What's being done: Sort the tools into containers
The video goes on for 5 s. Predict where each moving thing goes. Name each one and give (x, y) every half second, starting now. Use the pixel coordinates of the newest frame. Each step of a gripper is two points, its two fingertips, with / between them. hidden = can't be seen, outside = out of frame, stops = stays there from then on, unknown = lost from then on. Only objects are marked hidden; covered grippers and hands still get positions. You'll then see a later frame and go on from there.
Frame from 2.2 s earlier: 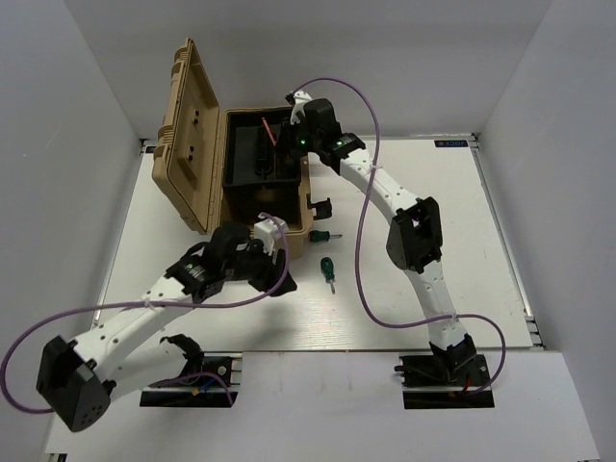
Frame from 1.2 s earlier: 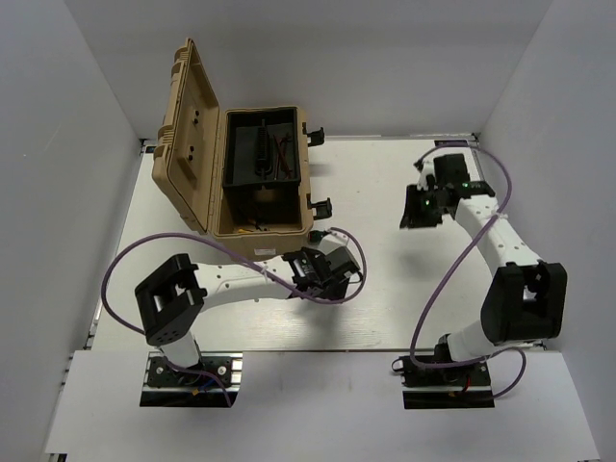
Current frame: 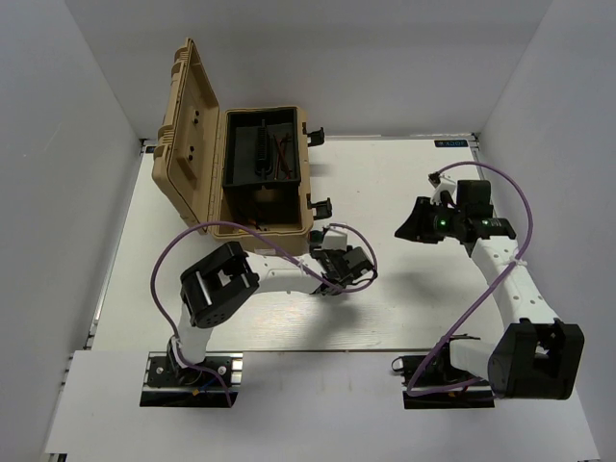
stubby green screwdriver: (322, 236) (322, 236) (322, 236) (322, 236) (322, 236) (322, 236) (322, 236) (322, 236) (321, 236) (331, 236) (353, 232)
robot's left gripper: (319, 270)/(338, 271) (340, 267)/(351, 270) (322, 157)/(335, 158) (252, 140)/(264, 139) (233, 141)/(250, 140) (234, 145)/(257, 145) (211, 192)/(241, 190) (204, 216)/(234, 213) (202, 222)/(232, 218) stops
robot's right gripper: (396, 233)/(402, 233) (395, 235)/(408, 236) (398, 241)/(398, 241) (381, 249)/(387, 247) (371, 253)/(383, 247) (357, 250)/(359, 233) (336, 250)/(334, 229) (324, 235)/(326, 216) (323, 248)/(322, 231) (327, 243)/(327, 237) (355, 245)/(356, 238)

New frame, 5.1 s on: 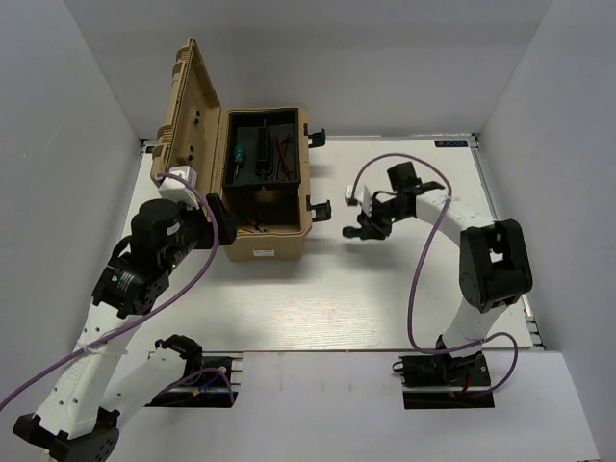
stubby green screwdriver: (355, 232) (318, 125) (261, 122) (238, 144) (247, 163) stops
robot's left gripper: (209, 219)/(238, 218) (215, 210)/(241, 232) (175, 215)/(205, 223) (150, 227)/(183, 221) (148, 224)/(184, 219) (148, 198)/(148, 198) (134, 139)/(134, 139) (118, 154)/(118, 154) (113, 165)/(113, 165) (144, 172)/(144, 172) (191, 171)/(191, 171)
robot's right gripper: (361, 237)/(362, 230) (324, 124)/(330, 120) (257, 134)/(262, 133) (238, 153)/(243, 151) (236, 158)/(245, 154) (260, 139)/(260, 139) (366, 200)/(366, 200) (388, 234)/(388, 234) (393, 252)/(393, 252) stops

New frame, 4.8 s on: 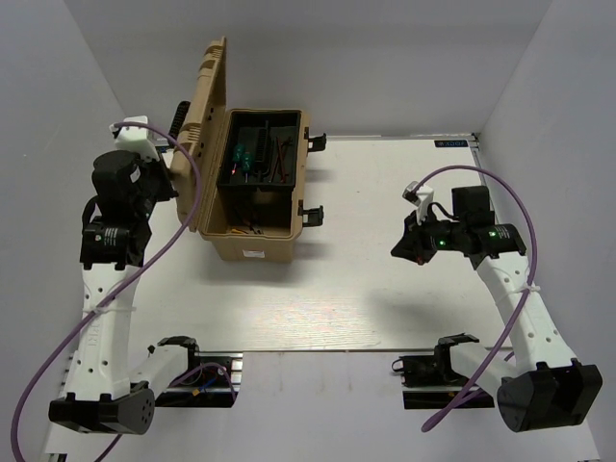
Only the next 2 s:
tan toolbox: (243, 169) (257, 176) stops
robot's left gripper: (170, 170)/(170, 170) (198, 173)/(198, 173) (197, 182)/(222, 186) (239, 223)/(258, 240) (274, 228)/(287, 246)
robot's right gripper: (391, 251)/(391, 251) (392, 249)/(392, 249) (386, 251)/(392, 247) (388, 244)/(411, 236) (404, 242)/(430, 238)

